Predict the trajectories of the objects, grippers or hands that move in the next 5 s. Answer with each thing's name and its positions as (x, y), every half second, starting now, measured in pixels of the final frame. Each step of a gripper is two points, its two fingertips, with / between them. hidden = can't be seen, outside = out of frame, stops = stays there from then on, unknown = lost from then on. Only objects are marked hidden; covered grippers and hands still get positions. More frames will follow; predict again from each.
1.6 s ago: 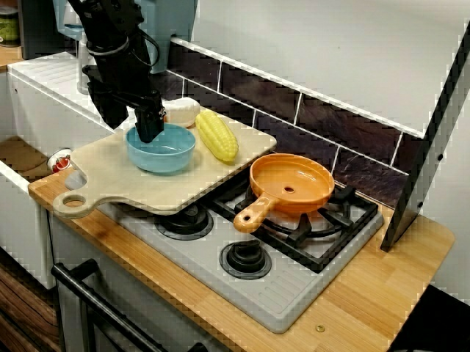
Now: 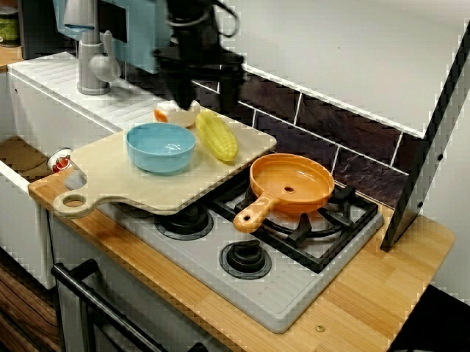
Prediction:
black robot gripper: (185, 108)/(228, 111) (208, 117)/(251, 121) (220, 120)/(263, 125) (214, 115)/(258, 119) (207, 112)/(250, 116) (203, 114)/(246, 117) (200, 116)/(243, 120) (193, 125)/(237, 129) (189, 134)/(233, 138) (187, 141)/(231, 144) (188, 143)/(230, 146)

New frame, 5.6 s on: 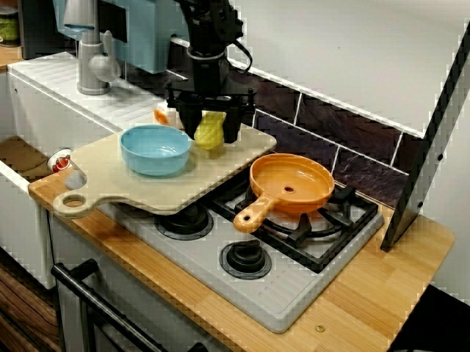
yellow toy corn: (211, 128) (221, 119) (232, 110) (247, 126) (260, 144) (265, 159) (268, 168) (268, 169) (267, 170) (272, 169) (291, 183)
orange frying pan: (287, 189) (287, 189) (287, 189) (287, 189) (287, 189) (287, 189) (285, 189) (281, 187) (277, 186) (280, 188) (281, 188)
black robot gripper: (193, 138)/(230, 142) (203, 129)/(240, 133) (215, 118)/(252, 125) (232, 133)/(267, 143) (246, 149)/(280, 161) (251, 164)/(284, 178) (252, 172)/(286, 187) (249, 169)/(284, 185) (245, 166)/(283, 183) (235, 146)/(273, 159) (218, 125)/(258, 135)

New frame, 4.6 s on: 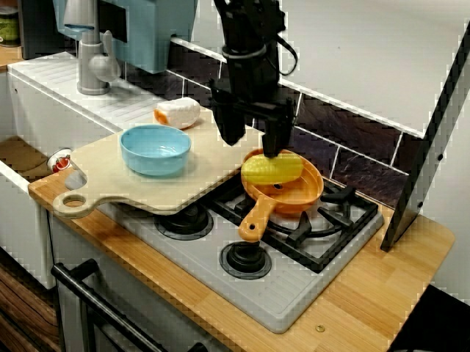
yellow toy corn: (272, 169) (291, 183) stops
black robot gripper: (233, 143)/(271, 155) (214, 122)/(252, 132) (191, 105)/(226, 116) (173, 97)/(205, 111) (153, 85)/(182, 100) (144, 83)/(173, 98) (144, 92)/(173, 106) (146, 97)/(177, 110) (149, 98)/(181, 109) (153, 98)/(184, 109) (155, 98)/(186, 110)

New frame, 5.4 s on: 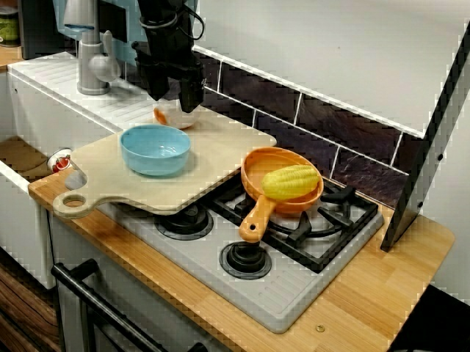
white and orange toy sushi: (178, 113) (178, 113) (177, 113) (175, 114) (172, 104) (168, 91) (165, 78) (154, 94) (148, 108) (150, 122) (155, 142)
black robot gripper: (157, 99)/(188, 111) (156, 106)/(187, 120) (156, 113)/(184, 126) (155, 116)/(180, 128) (151, 105)/(176, 117) (148, 91)/(172, 104) (145, 78)/(168, 90) (134, 94)/(156, 108) (129, 108)/(149, 123) (127, 114)/(151, 131) (126, 120)/(154, 140)

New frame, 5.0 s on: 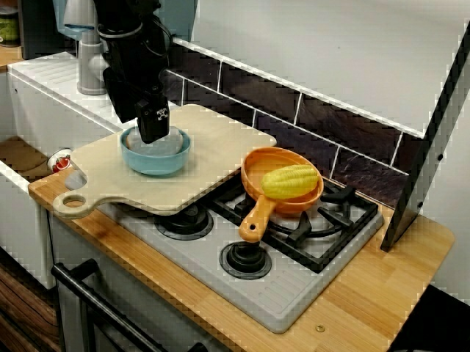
white and orange toy sushi: (155, 142) (156, 143) (156, 142) (156, 142) (156, 142) (156, 142) (156, 142) (156, 142) (157, 142) (160, 144) (172, 149)
light blue bowl: (156, 150) (156, 150) (156, 150) (156, 150) (156, 150) (156, 150) (156, 150) (156, 150) (156, 150) (159, 151) (166, 157)
black robot gripper: (126, 120)/(154, 140) (125, 116)/(152, 135) (123, 108)/(149, 126) (122, 109)/(147, 128) (122, 116)/(145, 135) (122, 116)/(143, 135) (122, 117)/(141, 137) (120, 122)/(135, 143) (117, 129)/(129, 151) (114, 132)/(124, 154) (113, 124)/(121, 145)

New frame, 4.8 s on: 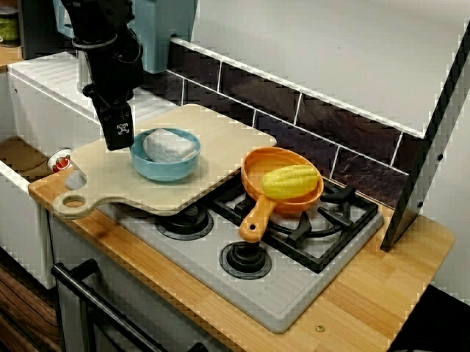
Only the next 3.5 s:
black robot gripper: (112, 126)/(120, 148) (115, 119)/(123, 140) (116, 117)/(126, 133) (111, 123)/(123, 137) (106, 127)/(118, 144) (100, 131)/(113, 152) (101, 138)/(116, 161) (105, 144)/(124, 169)

